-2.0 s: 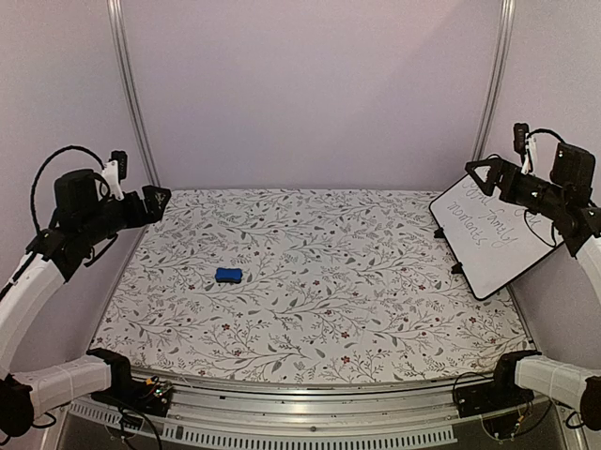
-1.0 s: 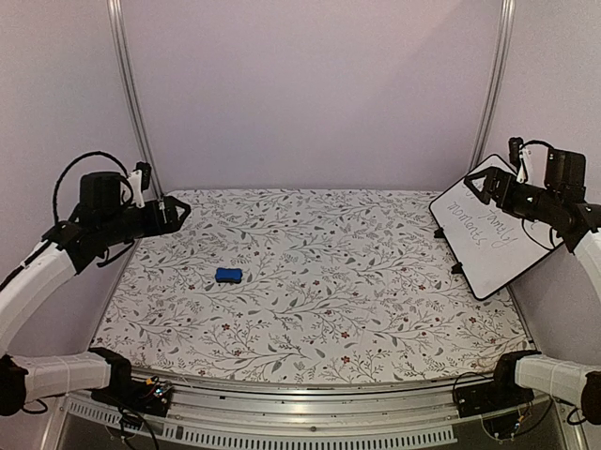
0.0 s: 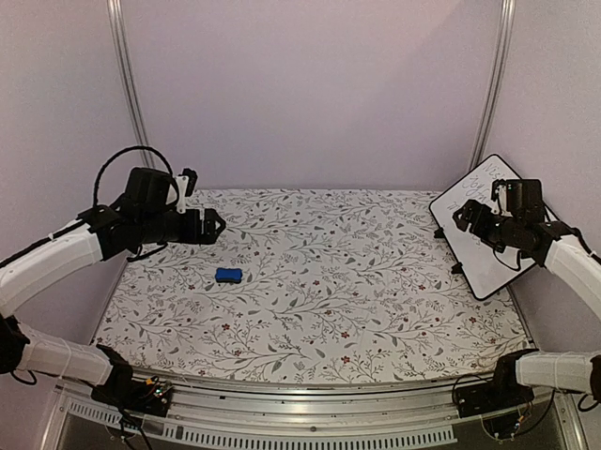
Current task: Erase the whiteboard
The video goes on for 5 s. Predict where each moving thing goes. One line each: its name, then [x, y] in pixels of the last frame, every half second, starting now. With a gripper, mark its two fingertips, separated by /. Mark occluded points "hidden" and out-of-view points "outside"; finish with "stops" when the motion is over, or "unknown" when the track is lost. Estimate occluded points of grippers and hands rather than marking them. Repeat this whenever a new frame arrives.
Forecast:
robot's left gripper: [191, 224]/[224, 225] [194, 234]/[227, 238] [194, 231]/[226, 235] [188, 231]/[221, 236] [186, 232]/[219, 238] [184, 232]/[216, 239] [184, 232]/[215, 238] stops
robot's right gripper: [456, 214]/[482, 230] [439, 217]/[465, 233] [428, 211]/[452, 229] [425, 221]/[447, 238] [426, 218]/[444, 236] [429, 224]/[444, 240] [431, 221]/[445, 236] [433, 226]/[445, 239] [437, 227]/[443, 234] [437, 232]/[438, 233] [434, 228]/[442, 237]

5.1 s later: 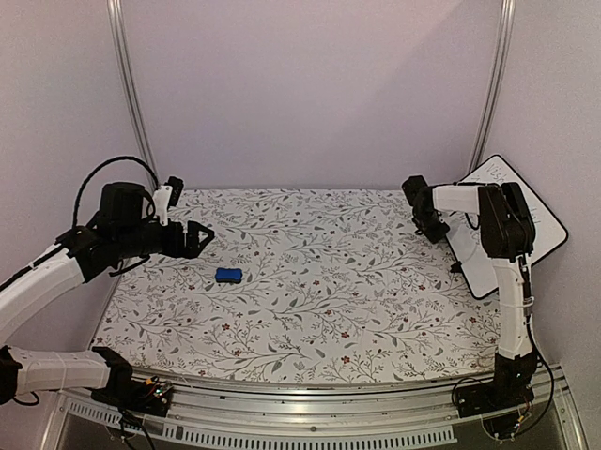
black-framed whiteboard: [493, 223] [493, 223] [493, 222] [488, 220] [468, 215] [431, 208] [404, 206] [378, 204] [363, 203] [351, 204] [344, 209]
robot's left gripper: [184, 230]/[213, 234] [184, 229]/[213, 234] [183, 227]/[212, 231] [182, 227]/[211, 230] [169, 223]/[199, 222] [161, 228]/[191, 221] [159, 217]/[190, 209] [160, 224]/[190, 216] [160, 229]/[189, 221] [163, 236]/[190, 228] [170, 249]/[198, 239]
robot's right gripper: [435, 228]/[443, 237] [438, 231]/[443, 236] [439, 233]/[442, 236] [433, 236]/[436, 239] [417, 245]/[420, 247] [380, 254]/[384, 256] [356, 253]/[360, 255] [333, 254]/[336, 255] [320, 255]/[325, 256] [316, 265]/[320, 266] [322, 275]/[326, 275]

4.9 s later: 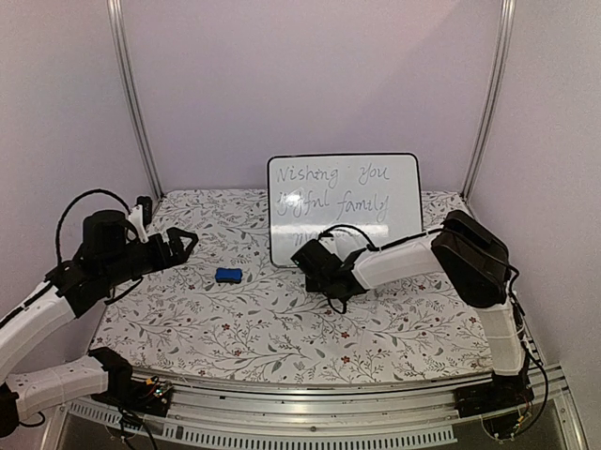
blue eraser: [228, 276] [228, 276] [228, 276] [228, 276] [228, 276] [228, 276] [237, 278] [248, 281] [263, 287] stops
robot's left gripper: [170, 247]/[197, 238] [171, 259]/[201, 248] [166, 260]/[194, 246] [171, 267]/[199, 248] [191, 263]/[215, 245] [207, 263]/[225, 252] [224, 267]/[235, 262] [236, 271]/[247, 268] [256, 272]/[266, 270] [237, 256]/[257, 251] [211, 274]/[241, 260]
robot's right gripper: [321, 274]/[326, 274] [320, 280]/[339, 278] [291, 298]/[325, 278] [277, 253]/[311, 223] [289, 249]/[323, 218] [297, 250]/[333, 220] [304, 240]/[340, 212] [309, 236]/[345, 208] [310, 238]/[346, 210] [310, 251]/[344, 221] [290, 265]/[320, 238]

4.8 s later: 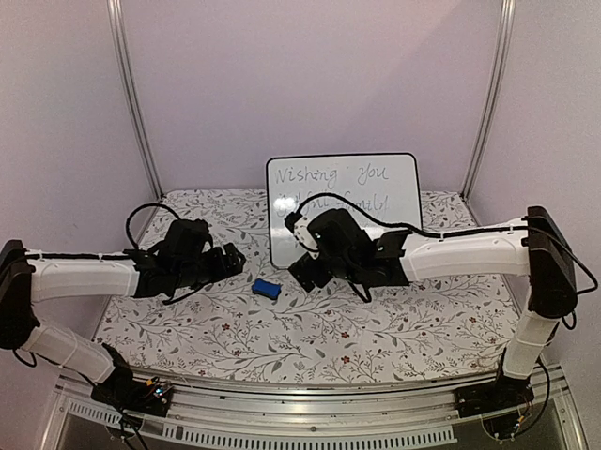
blue eraser: [266, 289] [266, 289] [265, 289] [263, 289] [260, 289] [259, 289] [257, 289] [254, 291] hidden hidden hidden
robot's left gripper: [215, 270]/[244, 258] [202, 274]/[230, 258] [196, 281]/[225, 265] [194, 283]/[222, 266] [192, 286]/[220, 270] [228, 277]/[261, 266] [254, 280]/[285, 277] [243, 282]/[273, 279] [243, 291]/[268, 288] [247, 289]/[263, 287] [248, 289]/[261, 287]
robot's right gripper: [295, 265]/[326, 237] [291, 284]/[317, 257] [285, 286]/[311, 260] [275, 296]/[300, 268] [253, 292]/[278, 265] [313, 271]/[345, 249] [359, 252]/[396, 239] [358, 254]/[396, 241] [356, 256]/[394, 243] stops

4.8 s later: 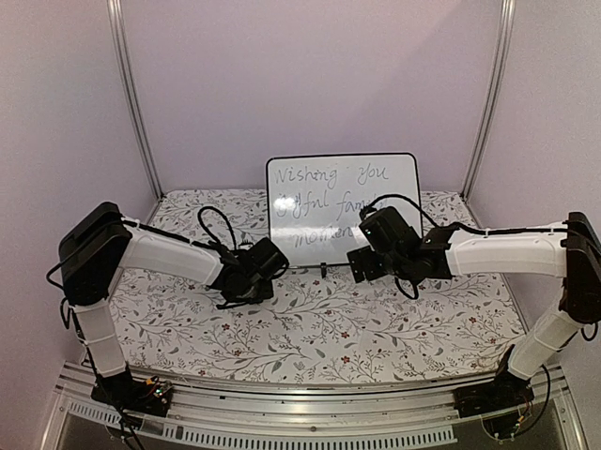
blue eraser: hidden hidden hidden hidden [246, 249] [237, 249] [228, 249] [226, 251] [225, 252] [225, 252] [226, 247]
robot's left gripper: [247, 289]/[262, 287] [247, 289]/[261, 287] [248, 289]/[259, 287] [246, 286]/[256, 284] [238, 250]/[247, 248] [223, 244]/[231, 242] [222, 250]/[230, 249] [218, 248]/[225, 247] [220, 254]/[227, 253] [218, 253]/[225, 252] [220, 248]/[227, 247]
robot's right gripper: [354, 259]/[391, 246] [354, 259]/[391, 247] [354, 260]/[391, 247] [355, 261]/[392, 248] [370, 263]/[405, 256] [368, 274]/[396, 269] [367, 273]/[388, 269] [368, 270]/[384, 267] [373, 270]/[382, 268] [374, 272]/[378, 271] [362, 284]/[366, 283]

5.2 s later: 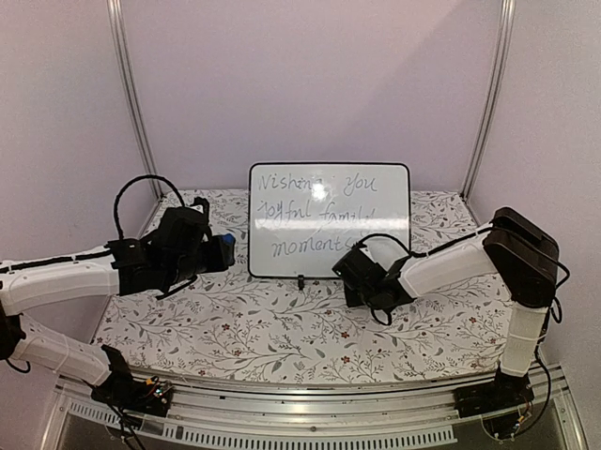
black-framed whiteboard: [330, 220] [327, 225] [326, 226] [326, 226] [326, 226] [326, 226] [325, 229] [323, 237] stops
blue eraser: [226, 247] [225, 235] [222, 229] [221, 228] [221, 231] [222, 233] [221, 231] [222, 232] [224, 189] [243, 168] [261, 167]
robot's left gripper: [220, 248]/[227, 247] [221, 236]/[228, 235] [216, 229]/[222, 228] [215, 225]/[221, 224] [216, 231]/[223, 230] [217, 234]/[223, 233] [216, 232]/[222, 230] [216, 233]/[222, 232] [219, 191]/[225, 190] [241, 167]/[246, 166] [257, 168]/[262, 168]
robot's right gripper: [357, 287]/[362, 287] [342, 302]/[360, 300] [335, 277]/[375, 269] [416, 194]/[446, 201] [411, 205]/[426, 210] [400, 202]/[408, 205] [391, 227]/[398, 228] [377, 249]/[387, 248] [373, 251]/[391, 250] [382, 220]/[399, 220] [374, 227]/[384, 227]

